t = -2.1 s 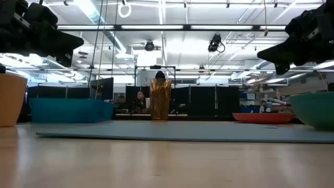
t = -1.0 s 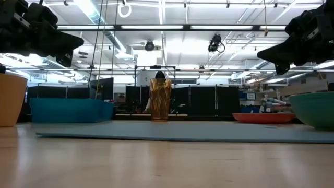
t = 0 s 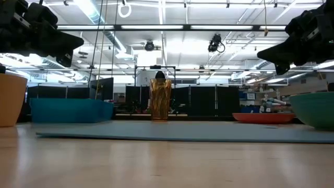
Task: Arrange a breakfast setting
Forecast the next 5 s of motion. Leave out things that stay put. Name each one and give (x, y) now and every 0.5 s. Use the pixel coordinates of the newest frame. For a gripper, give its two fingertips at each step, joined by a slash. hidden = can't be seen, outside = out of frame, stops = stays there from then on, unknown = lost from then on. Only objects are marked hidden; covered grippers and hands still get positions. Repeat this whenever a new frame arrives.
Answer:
teal bowl: (325, 111) (325, 111) (325, 111) (325, 111) (325, 111) (325, 111) (325, 111) (325, 111) (308, 99) (287, 84) (257, 80)
robot's right gripper: (257, 55)/(257, 56) (257, 55)/(257, 56) (257, 55)/(257, 56) (257, 50)/(256, 51) (255, 47)/(255, 47) (258, 54)/(258, 54) (303, 75)/(307, 76) (301, 105)/(314, 103) (310, 108)/(315, 108) (297, 93)/(298, 93) (237, 68)/(237, 68)

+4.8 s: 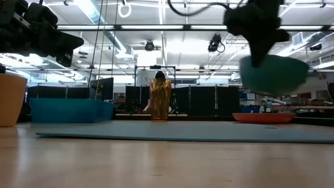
teal bowl: (275, 75) (230, 88) (186, 101) (182, 103) (184, 106) (186, 106) (192, 106) (199, 106) stops
robot's right gripper: (254, 67)/(254, 67) (219, 71)/(218, 71) (218, 95)/(217, 95) (215, 92)/(212, 92) (228, 86)/(219, 87) (195, 60)/(191, 61) (212, 103)/(208, 103) (215, 97)/(212, 97) (227, 84)/(227, 83) (246, 108)/(250, 106) (245, 119)/(249, 116)

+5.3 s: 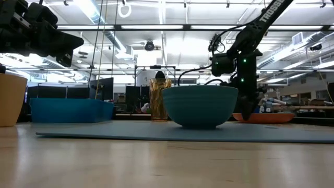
teal bowl: (200, 106) (200, 106) (200, 106) (200, 106) (200, 106) (200, 106) (200, 106) (207, 106) stops
orange plate: (264, 118) (264, 117) (243, 85) (215, 55) (158, 27) (125, 58) (100, 99) (110, 105) (108, 118) stops
robot's left gripper: (83, 43)/(82, 42) (83, 43)/(82, 42) (83, 25)/(82, 24) (82, 10)/(82, 9) outside outside outside outside outside outside (101, 17)/(100, 16)
robot's right gripper: (245, 121)/(249, 119) (247, 118)/(247, 118) (242, 90)/(242, 90) (219, 44)/(219, 44) (173, 18)/(172, 18) (124, 41)/(123, 41) (133, 99)/(132, 98) (144, 105)/(143, 104) (151, 95)/(142, 92) (254, 59)/(246, 62) (250, 103)/(249, 101)

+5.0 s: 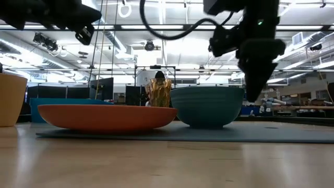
teal bowl: (207, 106) (199, 107) stops
robot's left gripper: (101, 17)/(100, 16) (104, 22)/(103, 21) (105, 20)/(104, 19) (105, 20)/(104, 19) (105, 19)/(104, 18) (116, 16)/(115, 15) (118, 22)/(117, 21) (116, 28)/(116, 27) (114, 11)/(114, 10) (123, 7)/(123, 6) (127, 11)/(127, 10)
robot's right gripper: (250, 103)/(249, 101) (266, 108)/(264, 106) (277, 126)/(272, 120) (271, 130)/(267, 124) (268, 119)/(264, 114) (247, 65)/(244, 65) (194, 33)/(197, 38) (158, 50)/(166, 50) (161, 69)/(167, 69) (160, 77)/(163, 78) (158, 76)/(160, 76)

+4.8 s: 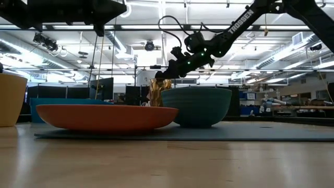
metal spoon: (160, 94) (159, 93) (157, 83) (176, 43) (216, 45) (238, 78) (261, 110) (275, 126) (269, 126) (267, 126) (266, 126)
robot's right gripper: (159, 76)/(161, 77) (157, 74)/(158, 75) (157, 63)/(157, 63) (178, 25)/(178, 25) (209, 37)/(209, 38) (242, 88)/(242, 88) (249, 113)/(250, 114) (241, 118)/(243, 120) (240, 119)/(243, 121) (239, 118)/(244, 121) (239, 106)/(243, 109)

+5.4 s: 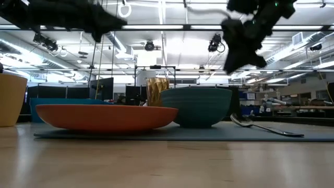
red apple: hidden hidden hidden hidden hidden hidden hidden (73, 97) (94, 72) (113, 60) (126, 66)
robot's left gripper: (127, 27)/(127, 26) (105, 64)/(106, 63) (89, 85)/(87, 85) (96, 96)/(92, 98) (98, 103)/(94, 105) (95, 111)/(90, 113) (89, 111)/(88, 111) (88, 92)/(87, 92) (93, 66)/(92, 66) (130, 29)/(129, 28) (136, 52)/(136, 52)
robot's right gripper: (223, 71)/(226, 74) (208, 49)/(211, 54) (205, 47)/(209, 54) (208, 49)/(211, 56) (213, 61)/(216, 66) (215, 64)/(217, 69) (215, 63)/(217, 69) (213, 61)/(215, 67) (209, 56)/(212, 62) (203, 38)/(207, 47) (206, 27)/(208, 38)

